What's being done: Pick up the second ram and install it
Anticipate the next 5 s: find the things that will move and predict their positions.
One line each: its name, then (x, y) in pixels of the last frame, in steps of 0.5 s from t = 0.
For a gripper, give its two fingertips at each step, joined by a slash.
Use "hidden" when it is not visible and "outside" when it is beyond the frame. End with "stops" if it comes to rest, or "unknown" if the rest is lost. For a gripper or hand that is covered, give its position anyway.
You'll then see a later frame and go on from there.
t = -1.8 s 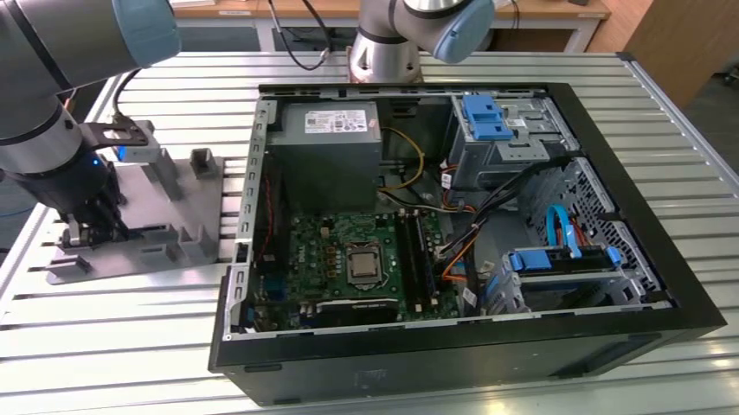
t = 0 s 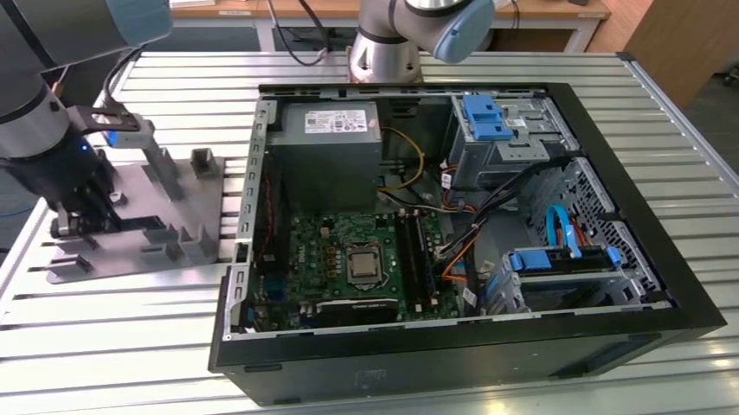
RAM stick: (107, 227) (103, 221) (98, 216) (93, 212) (89, 208) (84, 204) (80, 199) (75, 195) (71, 190) (68, 186) (64, 182)
gripper: (118, 232)/(117, 235) (113, 227)/(113, 229) (109, 222)/(108, 224) (105, 218)/(105, 220) (102, 215)/(102, 217) (99, 210)/(98, 213) (95, 206)/(94, 208) (91, 201)/(90, 204) (87, 197)/(86, 199) (83, 193)/(82, 195) (80, 189)/(79, 192)

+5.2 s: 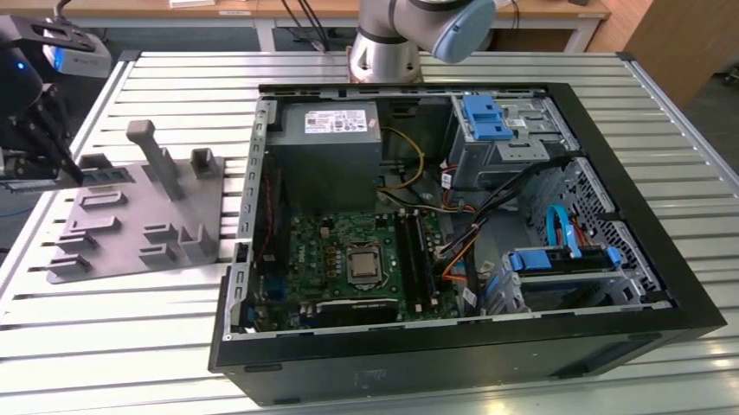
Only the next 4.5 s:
RAM stick: (62, 180) (60, 177) (57, 175) (54, 171) (51, 168) (48, 164) (43, 159) (37, 152) (31, 145) (25, 138)
gripper: (78, 188)/(77, 190) (75, 184)/(74, 187) (72, 181)/(72, 184) (70, 178)/(69, 181) (67, 175)/(66, 178) (64, 172)/(63, 174) (60, 167)/(59, 170) (55, 161)/(54, 164) (49, 154)/(47, 157) (42, 147)/(41, 150)

